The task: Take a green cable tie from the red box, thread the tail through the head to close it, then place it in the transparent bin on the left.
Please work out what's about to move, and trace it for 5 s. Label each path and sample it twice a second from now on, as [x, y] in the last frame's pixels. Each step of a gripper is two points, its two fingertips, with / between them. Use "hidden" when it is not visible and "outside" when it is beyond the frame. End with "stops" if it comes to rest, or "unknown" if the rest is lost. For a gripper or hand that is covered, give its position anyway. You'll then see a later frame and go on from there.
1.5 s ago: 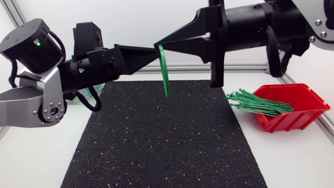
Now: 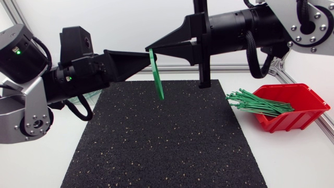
green cable tie: [157, 74] [150, 74] [146, 85] [146, 96] [150, 102] [152, 103] [153, 101] [156, 100] [158, 98] [152, 92] [108, 57]
robot's left gripper: [159, 58]/[159, 58] [155, 63]/[155, 63] [150, 73]/[150, 73] [150, 83]/[150, 83] [155, 88]/[155, 88] [157, 88]/[157, 88] [159, 90]/[159, 90] [163, 95]/[163, 95] [161, 89]/[161, 89] [154, 91]/[154, 91] [105, 51]/[105, 51]
robot's right gripper: [144, 51]/[144, 51] [143, 40]/[147, 60] [153, 47]/[157, 64] [148, 61]/[153, 74] [149, 69]/[152, 77] [148, 74]/[149, 76] [152, 73]/[152, 73] [157, 69]/[157, 69] [161, 63]/[172, 78] [186, 61]/[206, 66] [207, 60]/[232, 61]

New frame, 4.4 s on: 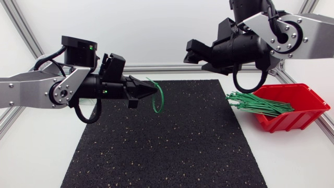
green cable tie: [157, 96] [119, 66] [62, 20] [68, 47] [71, 65] [71, 78] [72, 88] stops
robot's left gripper: [157, 92]/[157, 92] [118, 59]/[118, 59] [55, 15]/[55, 15] [57, 47]/[60, 47] [44, 47]/[67, 51] [44, 52]/[69, 57] [36, 60]/[64, 64] [34, 72]/[64, 76] [33, 82]/[64, 85] [39, 98]/[70, 101] [38, 108]/[69, 110]
robot's right gripper: [182, 61]/[201, 68] [202, 64]/[226, 65] [225, 52]/[253, 53] [248, 42]/[280, 43] [271, 40]/[309, 38] [290, 48]/[331, 46] [294, 63]/outside [286, 85]/[325, 84] [269, 106]/[302, 104] [261, 114]/[290, 113] [261, 114]/[290, 113]

